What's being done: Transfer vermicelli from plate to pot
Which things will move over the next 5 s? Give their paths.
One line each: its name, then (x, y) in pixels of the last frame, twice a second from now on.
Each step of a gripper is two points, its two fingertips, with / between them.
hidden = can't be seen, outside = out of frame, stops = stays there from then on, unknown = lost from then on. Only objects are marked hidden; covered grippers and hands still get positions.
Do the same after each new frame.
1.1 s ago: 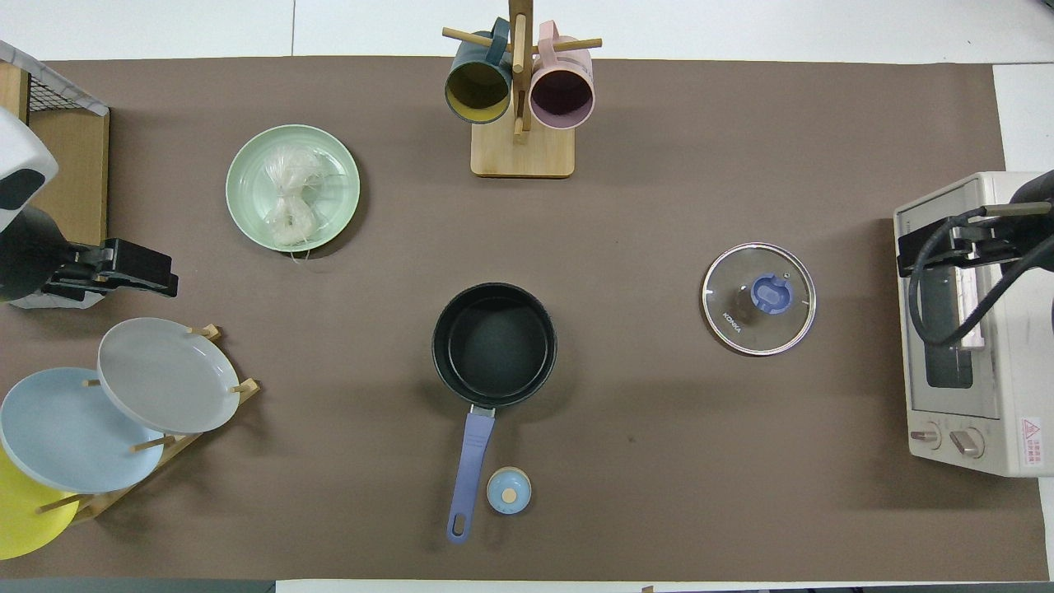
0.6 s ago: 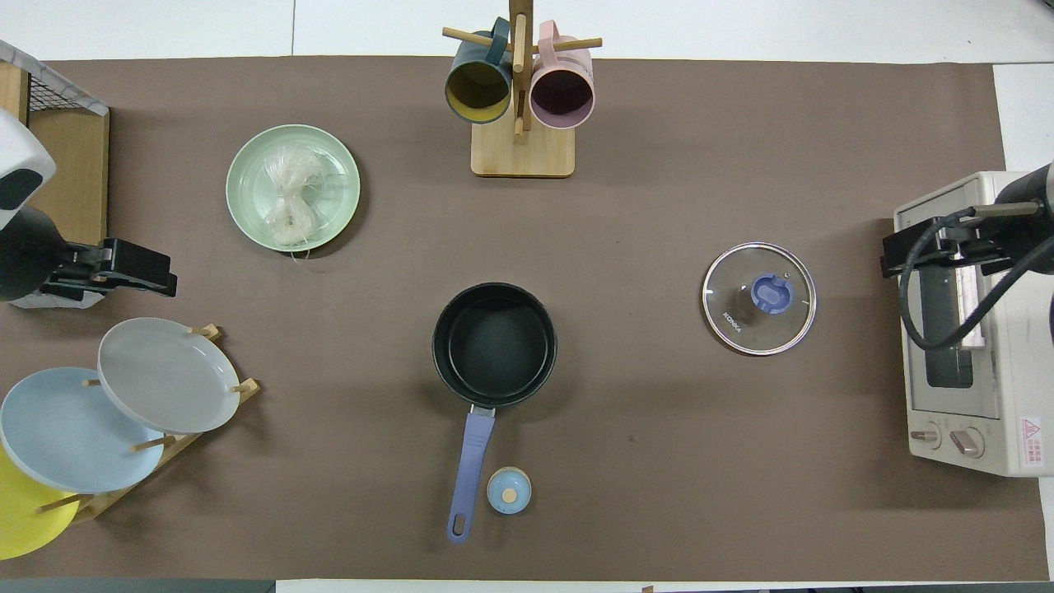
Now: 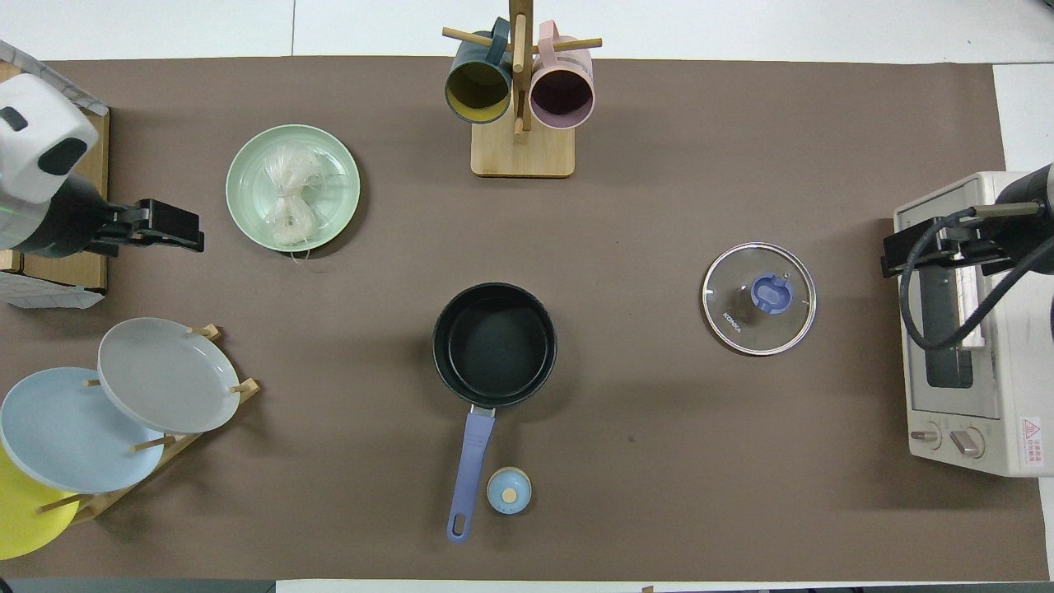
white vermicelli bundle: (292, 193) (292, 193) (292, 193) (292, 193) (293, 191) (353, 229) (458, 310) (490, 357) (489, 349) (487, 347) hidden
glass lid with blue knob: (758, 298) (758, 298) (758, 298) (758, 298) (758, 298) (758, 298) (758, 298) (762, 288) (764, 260) (731, 262) hidden
robot's left gripper: (192, 240)/(110, 246) (268, 208)/(203, 208) (309, 203)/(253, 194) (314, 207)/(263, 194) (297, 199)/(281, 194) (305, 187)/(289, 189) (463, 315)/(445, 316) (490, 359)/(474, 361) (491, 350)/(476, 352) (458, 302)/(396, 308) (251, 252)/(171, 257)
robot's right gripper: (983, 263)/(889, 266) (947, 247)/(860, 250) (837, 254)/(766, 262) (813, 273)/(752, 286) (800, 280)/(742, 292) (794, 283)/(740, 295) (785, 285)/(745, 294) (793, 269)/(751, 278) (799, 240)/(751, 253) (776, 244)/(724, 257) (632, 273)/(578, 279)

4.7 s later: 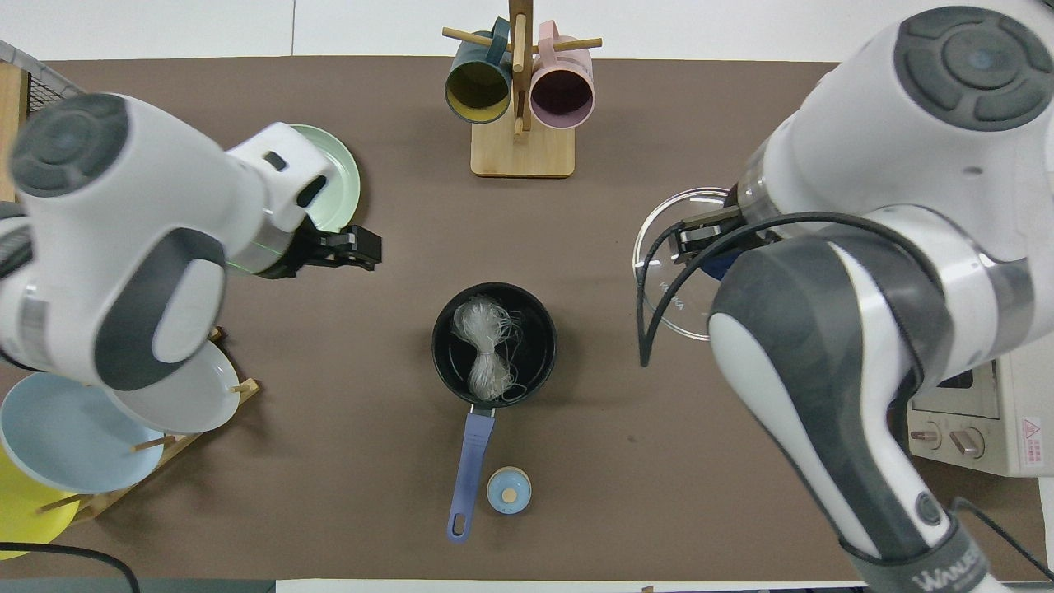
glass lid with blue knob: (710, 264) hidden hidden hidden hidden hidden hidden (496, 346) stops
robot's left gripper: (368, 259)/(295, 266) (222, 274)/(137, 280) (206, 283)/(118, 289) (198, 267)/(110, 275) (196, 267)/(108, 275) (192, 267)/(103, 275) stops
robot's right gripper: (747, 244)/(692, 255) (555, 304)/(505, 309) (525, 315)/(479, 320) (511, 328)/(466, 331) (513, 330)/(468, 334) (519, 337)/(474, 339) (528, 335)/(465, 337) (603, 270)/(529, 262) (878, 253)/(779, 246) (944, 262)/(845, 259) (968, 264)/(870, 265)

